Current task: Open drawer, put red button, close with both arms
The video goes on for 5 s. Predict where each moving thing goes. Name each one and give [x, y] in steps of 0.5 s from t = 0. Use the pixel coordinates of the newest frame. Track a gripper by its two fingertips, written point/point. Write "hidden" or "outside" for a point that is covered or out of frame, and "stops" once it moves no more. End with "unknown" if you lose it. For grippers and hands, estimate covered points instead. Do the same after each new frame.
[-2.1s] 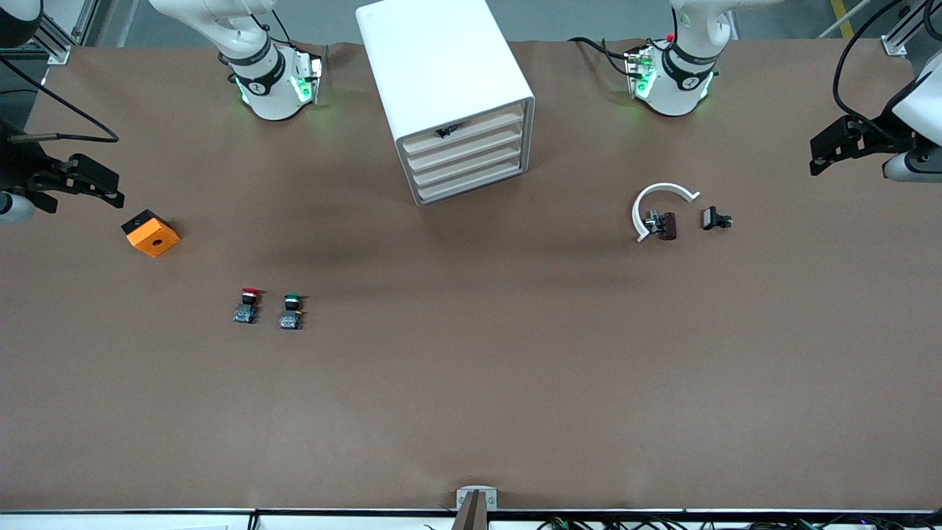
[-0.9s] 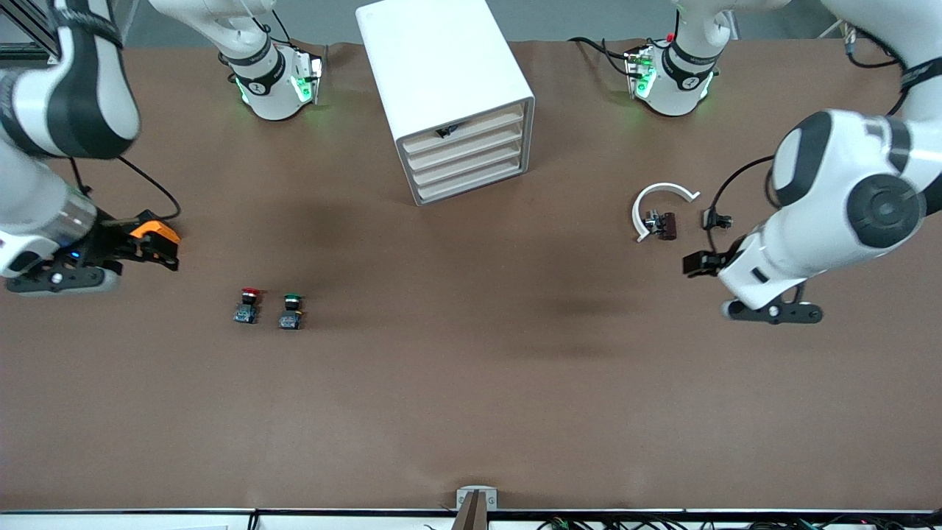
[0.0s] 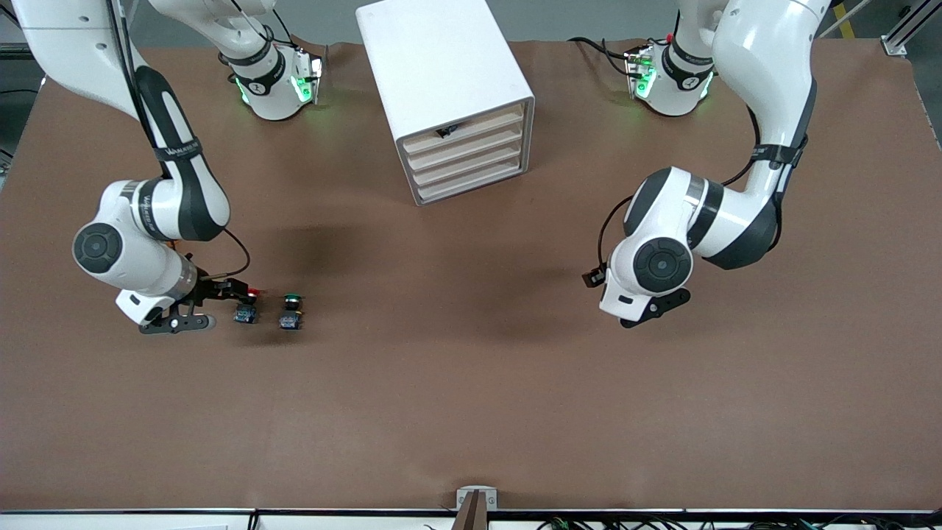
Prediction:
red push button: [247, 306] [247, 306] [247, 306] [247, 306] [246, 307] [238, 303] [233, 282] [256, 245] [304, 220] [333, 204] [366, 194]
white cabinet drawer: [450, 109] [450, 109] [450, 109] [450, 109] [450, 109] [450, 109] [450, 109] [450, 109] [452, 115] [462, 138] [471, 160]
robot's left gripper: [597, 272]/[637, 253] [561, 245]/[592, 218] [546, 237]/[567, 205] [548, 238]/[568, 205] [520, 225]/[527, 189] [489, 208]/[490, 172] [474, 182]/[473, 153] [470, 163]/[467, 141] [466, 150]/[466, 145] [482, 179]/[481, 175] [500, 218]/[499, 211]
robot's right gripper: [199, 302]/[240, 298] [215, 310]/[254, 307] [230, 310]/[257, 309] [237, 310]/[252, 310] [235, 312]/[251, 312] [227, 312]/[243, 312] [222, 285]/[240, 288] [244, 246]/[264, 253] [300, 216]/[319, 226] [320, 206]/[339, 216] [351, 188]/[370, 200]

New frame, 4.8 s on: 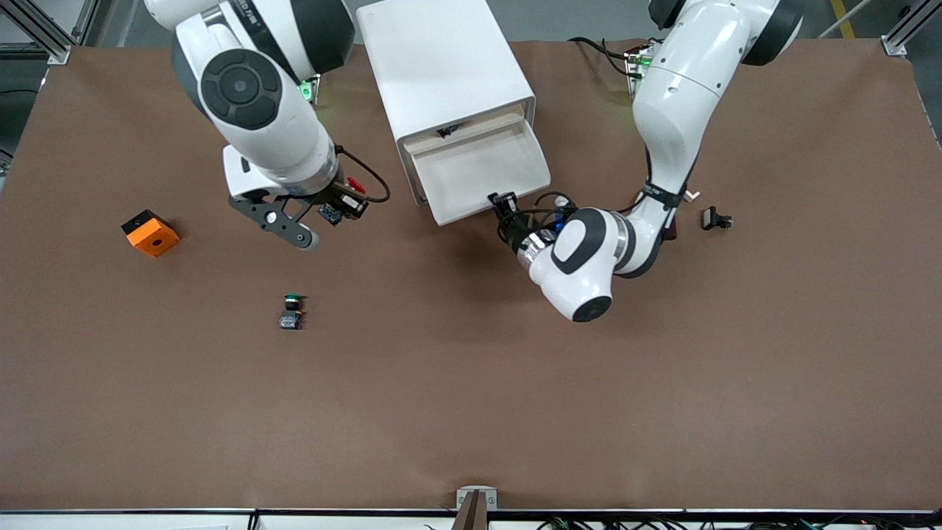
red push button: [340, 200] [394, 187] [447, 173] [476, 180] [483, 191] stops
robot's left gripper: [492, 200]/[491, 195] [510, 239]/[508, 218] [566, 292]/[562, 254] [622, 321]/[621, 278] [660, 329]/[662, 281] [659, 323]/[671, 275] [657, 313]/[682, 272] [637, 304]/[667, 266] [621, 313]/[653, 279] [572, 326]/[607, 299] [534, 294]/[569, 273]
robot's right gripper: [330, 200]/[349, 211] [370, 176]/[388, 189] [433, 165]/[448, 179] [464, 181]/[476, 195] [471, 186]/[483, 199] [475, 189]/[487, 202] [476, 190]/[487, 203] [472, 182]/[496, 207] [463, 151]/[495, 183] [374, 130]/[420, 156] [224, 133]/[283, 143]

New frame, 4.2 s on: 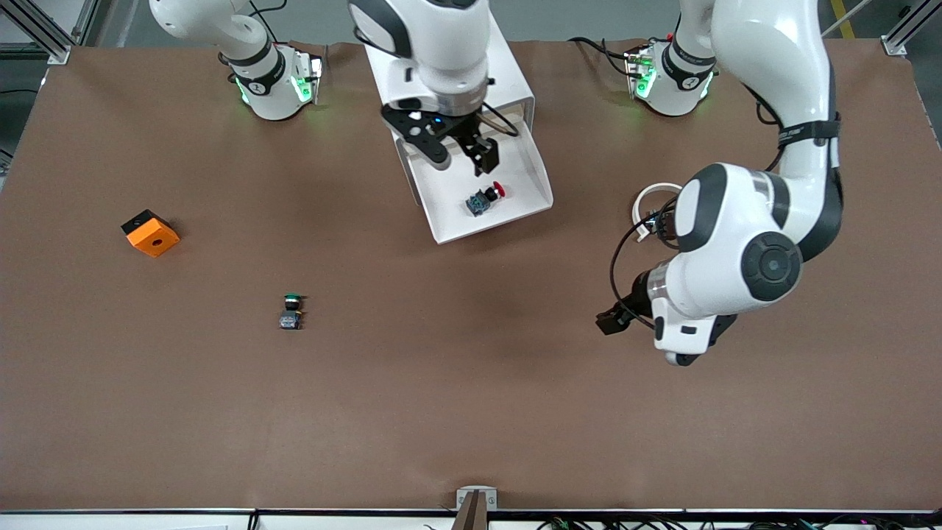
red push button: [486, 197] [486, 197] [486, 197] [486, 197] [486, 197] [475, 176] hidden hidden hidden hidden hidden
white cabinet drawer: [475, 174] [475, 174] [475, 174] [475, 174] [475, 174] [467, 151] [456, 123] [451, 110] stops
robot's left gripper: [600, 319]/[634, 289] [551, 315]/[586, 291] [520, 281]/[555, 262] [500, 241]/[538, 225] [494, 236]/[531, 222] [480, 217]/[516, 206] [462, 189]/[498, 178] [455, 169]/[491, 158] [455, 171]/[490, 159] [481, 223]/[516, 207] [553, 296]/[586, 271]
robot's right gripper: [439, 141]/[476, 171] [300, 125]/[353, 145] [192, 138]/[252, 143] [128, 162]/[189, 159] [76, 182]/[137, 179] [49, 185]/[114, 183] [46, 184]/[111, 183] [43, 184]/[108, 183] [34, 183]/[99, 184] stops

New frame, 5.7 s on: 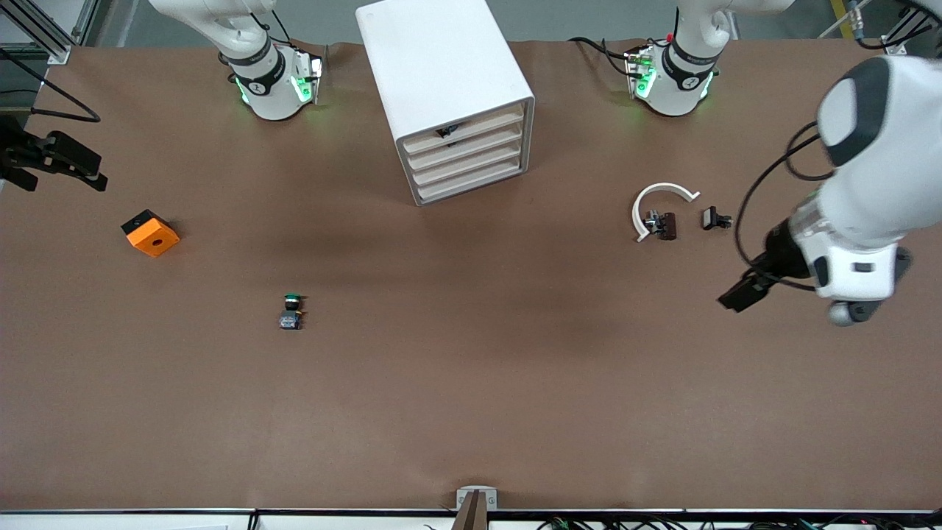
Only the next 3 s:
robot's left gripper: [726, 302]/[759, 266] [816, 246]/[860, 217] [850, 182]/[909, 167] [807, 176]/[867, 166] [789, 167]/[851, 160] [790, 168]/[851, 162] [795, 170]/[857, 165]

